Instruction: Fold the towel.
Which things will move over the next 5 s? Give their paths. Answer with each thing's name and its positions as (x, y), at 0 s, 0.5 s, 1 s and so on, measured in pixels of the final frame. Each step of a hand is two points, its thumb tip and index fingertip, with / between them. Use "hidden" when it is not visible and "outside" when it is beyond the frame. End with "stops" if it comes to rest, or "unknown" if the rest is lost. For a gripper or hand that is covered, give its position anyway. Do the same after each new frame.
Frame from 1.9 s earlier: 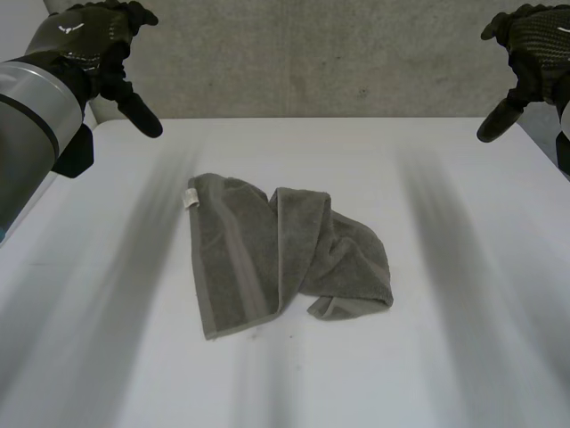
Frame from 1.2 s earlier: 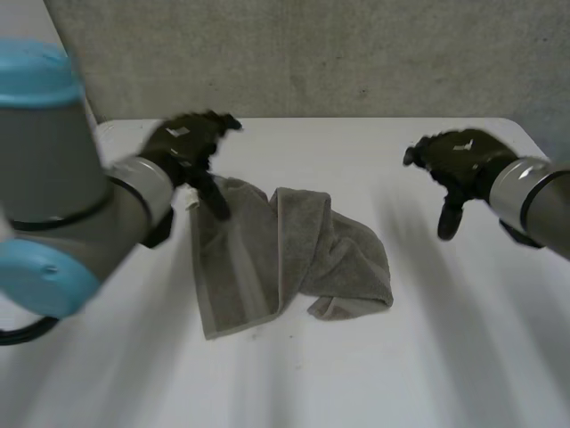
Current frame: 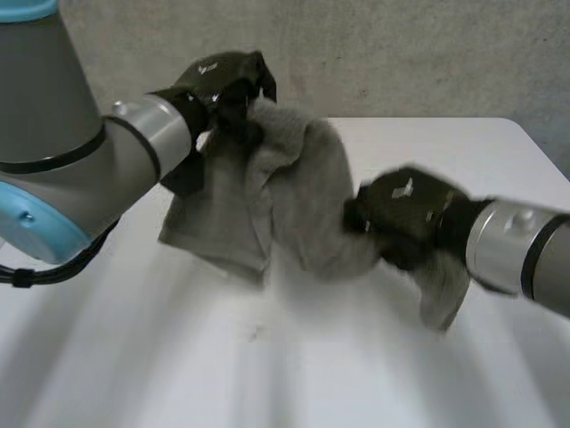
grey towel: (298, 207) (265, 312) (276, 332) (272, 332) (245, 315) (230, 294) (264, 258) (298, 221) (305, 224) (312, 228) (315, 228)
left hand: (256, 138)/(270, 100) (205, 246)/(233, 181) (213, 262)/(226, 184) (215, 287)/(216, 230) (169, 244)/(179, 197) (140, 214)/(156, 175) (179, 238)/(194, 202) (218, 261)/(232, 230) (204, 276)/(218, 233) (190, 290)/(204, 236) (195, 288)/(208, 233)
right hand: (379, 250)/(350, 226) (353, 325)/(291, 248) (329, 234)/(295, 163) (317, 267)/(285, 206) (278, 312)/(247, 254) (257, 343)/(226, 289) (309, 317)/(275, 272) (362, 290)/(324, 255) (367, 267)/(339, 232) (373, 244)/(354, 208) (377, 222)/(362, 200)

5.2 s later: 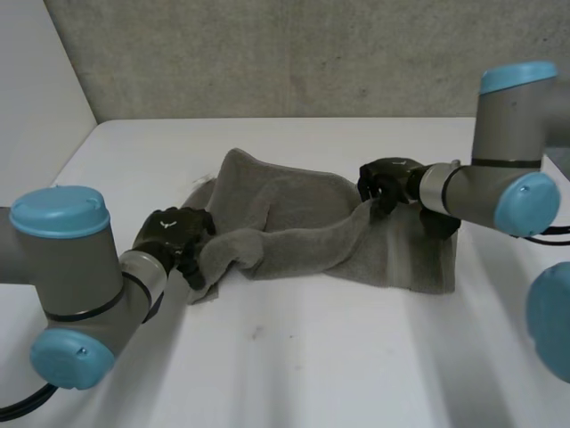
grey towel: (315, 228) (337, 226) (359, 228) (365, 205) (360, 139) (323, 75) (313, 105) (309, 159) (305, 213) stops
left hand: (199, 285)/(212, 232) (205, 277)/(214, 243) (233, 282)/(244, 252) (209, 229)/(221, 205) (153, 143)/(165, 120) outside outside outside (159, 257)/(168, 216) (167, 256)/(178, 215) (176, 256)/(188, 214)
right hand: (379, 214)/(364, 198) (461, 207)/(435, 188) (510, 209)/(477, 185) (531, 161)/(509, 138) (552, 82)/(543, 60) outside outside outside (449, 279)/(422, 248) stops

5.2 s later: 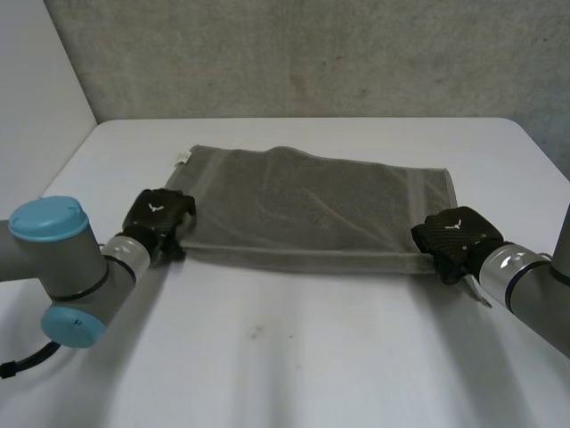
grey towel: (307, 212) (309, 214) (311, 216) (310, 229) (312, 250) (310, 239) (306, 241) (305, 243) (358, 247) (354, 251) (302, 253)
left hand: (180, 256)/(192, 214) (160, 249)/(172, 220) (144, 244)/(156, 225) (119, 258)/(132, 238) (114, 254)/(132, 229) (143, 205)/(157, 179) (156, 205)/(169, 142) (159, 237)/(169, 159) (158, 247)/(167, 166) (160, 249)/(170, 167) (165, 250)/(175, 167)
right hand: (448, 280)/(421, 248) (454, 281)/(432, 257) (465, 283)/(447, 265) (501, 302)/(468, 273) (510, 280)/(465, 250) (465, 222)/(436, 198) (475, 201)/(445, 147) (479, 273)/(456, 227) outside outside (326, 262)/(283, 205)

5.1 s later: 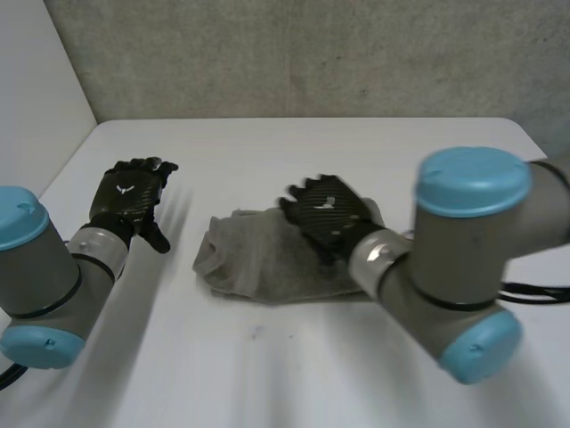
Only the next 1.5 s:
grey towel: (292, 253) (297, 250) (265, 256) (265, 260)
left hand: (166, 250)/(176, 167) (174, 248)/(186, 165) (175, 186)/(172, 91) (243, 278)/(252, 210)
right hand: (326, 262)/(283, 205) (400, 251)/(374, 212) (249, 270)/(220, 226) (302, 282)/(275, 215)

